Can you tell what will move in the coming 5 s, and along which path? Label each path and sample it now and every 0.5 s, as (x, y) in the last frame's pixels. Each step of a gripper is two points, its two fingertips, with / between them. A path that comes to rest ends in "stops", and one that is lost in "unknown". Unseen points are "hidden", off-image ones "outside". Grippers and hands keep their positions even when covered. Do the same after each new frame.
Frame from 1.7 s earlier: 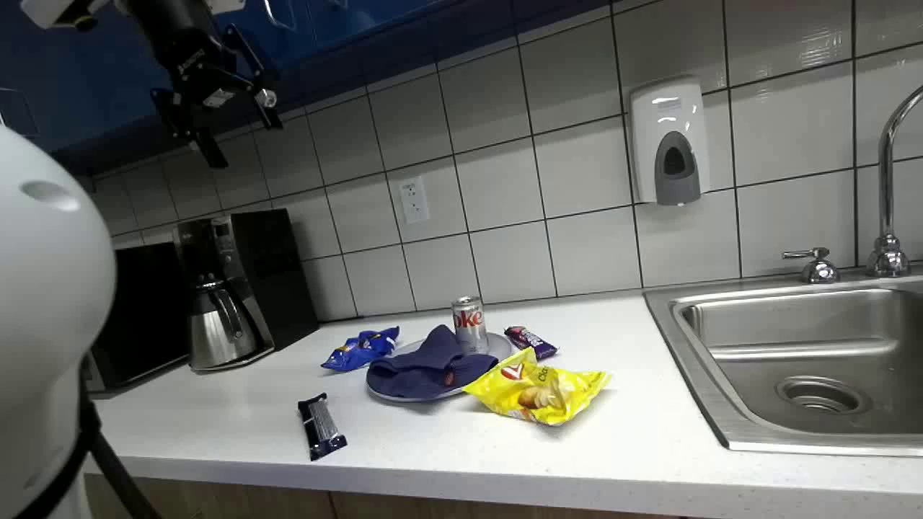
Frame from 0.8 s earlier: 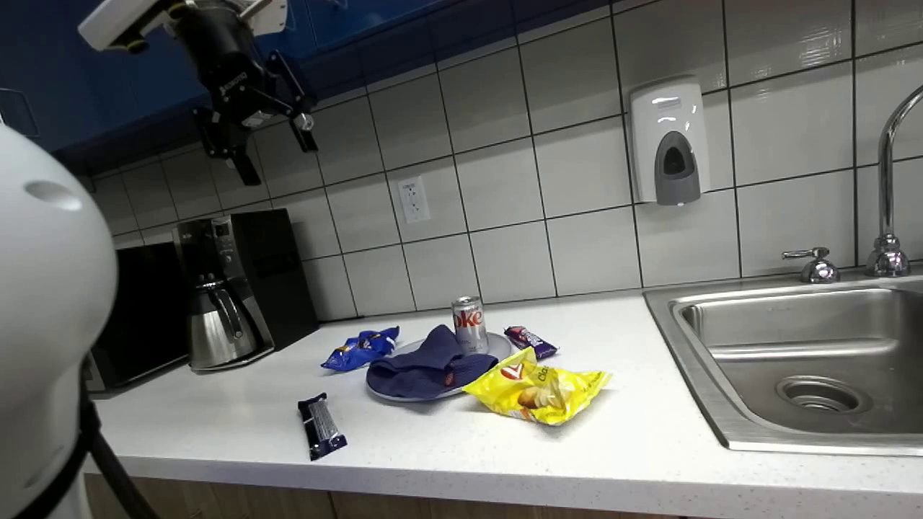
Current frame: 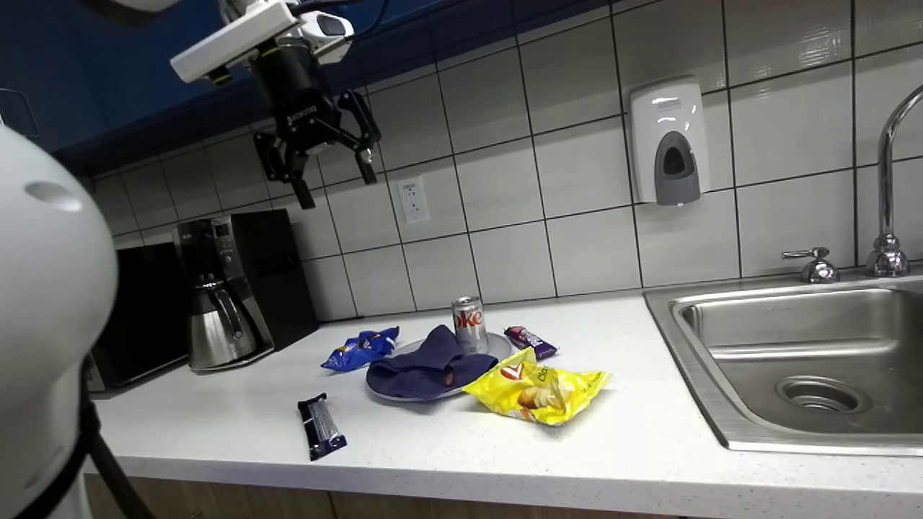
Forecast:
gripper: (373, 183)/(314, 206) (403, 209)/(345, 228) (431, 237)/(374, 253) (453, 269)/(399, 281) (469, 280)/(419, 290) (489, 281)/(441, 291) (494, 288)/(448, 297) (493, 296)/(448, 305) (494, 296)/(448, 305) (493, 298)/(447, 307) (493, 310)/(448, 317)

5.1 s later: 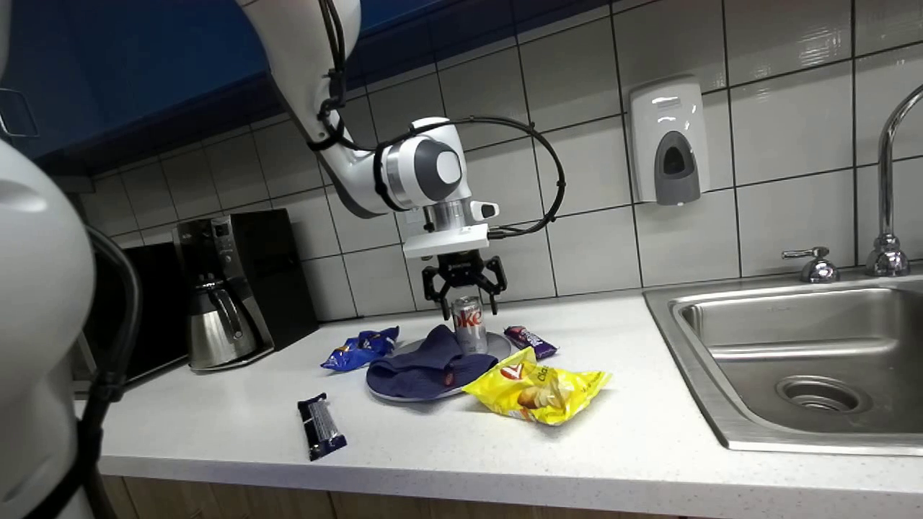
silver Diet Coke can: (470, 326) (467, 326) (465, 326) (463, 322) (467, 309) (481, 299) (491, 301) stops
gripper: (494, 313)/(449, 319) (485, 318)/(445, 323) (480, 322)/(451, 325) (478, 318)/(449, 322) (480, 302)/(452, 306) (497, 293)/(469, 297) (506, 293)/(480, 297) (507, 298)/(481, 301) (507, 300)/(481, 303) (512, 295)/(473, 299) (506, 297)/(467, 301)

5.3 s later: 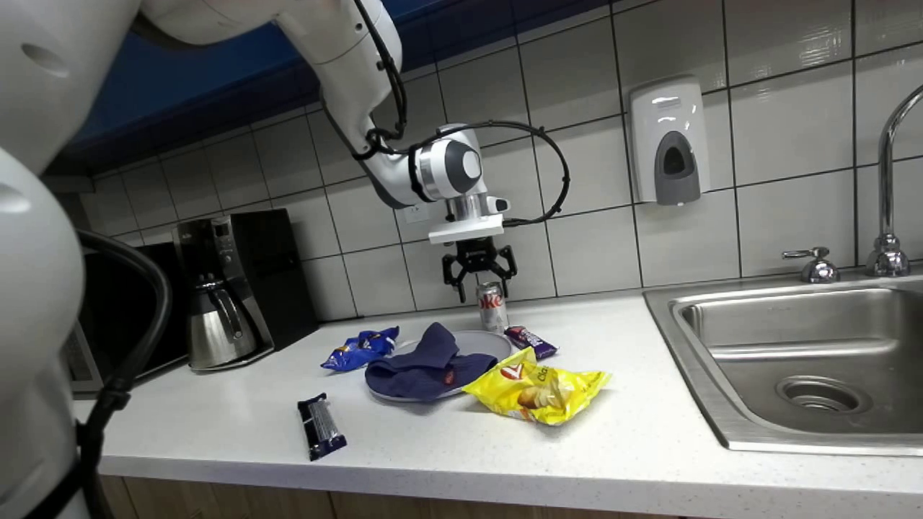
gripper: (505, 296)/(465, 302) (512, 290)/(470, 298) (495, 295)/(452, 303) (482, 300)/(438, 308) (482, 301)/(438, 309) (477, 309)/(433, 316) (466, 324)/(421, 330) (457, 341)/(410, 347) (455, 354)/(407, 361) (454, 359)/(406, 366) (443, 366)/(420, 369)

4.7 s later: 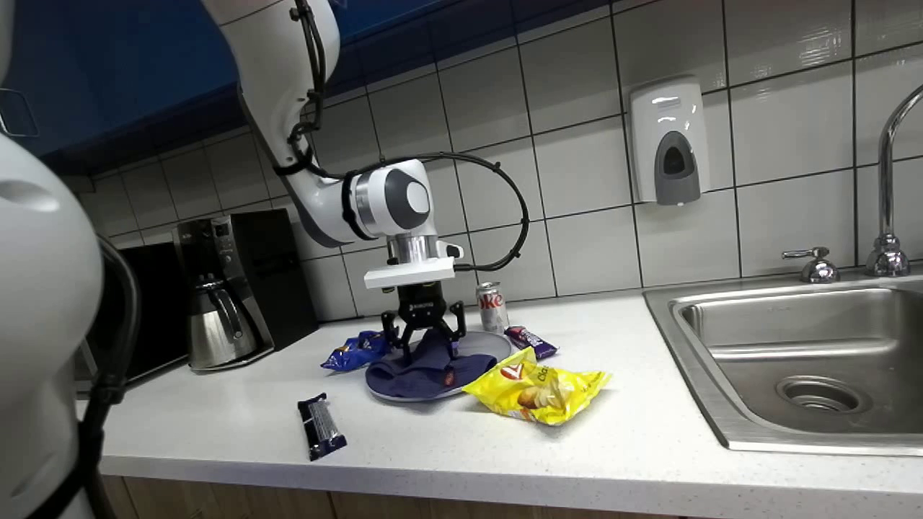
dark blue cloth: (430, 366) (428, 368) (428, 368) (437, 352) (451, 332) (484, 316) (516, 300) (551, 291) (589, 295) (613, 308) (619, 330)
gripper: (451, 362)/(410, 368) (439, 367)/(425, 369) (435, 365)/(430, 365) (433, 334)/(428, 335) (448, 306)/(443, 307) (475, 279)/(470, 280) (510, 266)/(505, 267) (550, 264)/(544, 265) (585, 273)/(580, 274) (611, 284)/(605, 285) (620, 302)/(611, 303)

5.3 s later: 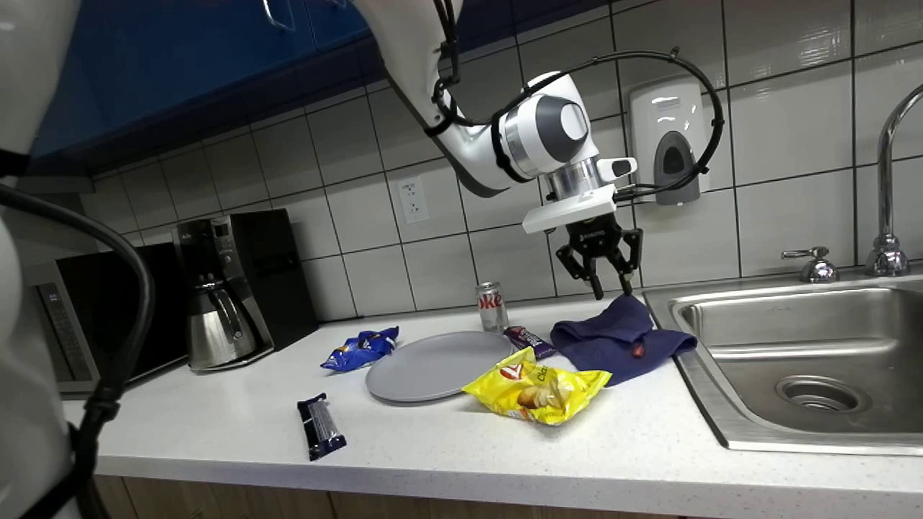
gripper: (628, 295)/(603, 299) (633, 261)/(582, 272) (614, 262)/(562, 273) (574, 284)/(526, 295) (569, 301)/(523, 312) (569, 301)/(523, 311) (567, 305)/(522, 317) (560, 317)/(517, 330) (560, 324)/(518, 338) (552, 323)/(513, 338) (548, 322)/(510, 337)

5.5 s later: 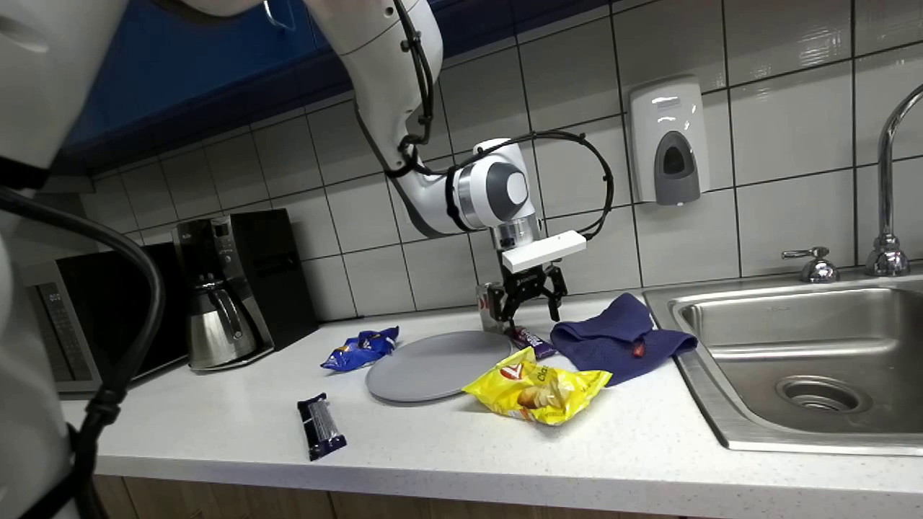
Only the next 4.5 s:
purple snack bar: (531, 342) (531, 342) (532, 342) (542, 342) (544, 337) (535, 315) (516, 307) (500, 314) (489, 327) (486, 342)
gripper: (553, 321)/(515, 338) (554, 323)/(516, 340) (553, 329)/(519, 345) (544, 339)/(531, 345) (541, 338)/(535, 341) (535, 316)/(529, 320) (514, 308)/(508, 312) (496, 316)/(490, 319) (485, 328)/(479, 331) (480, 341)/(474, 344)

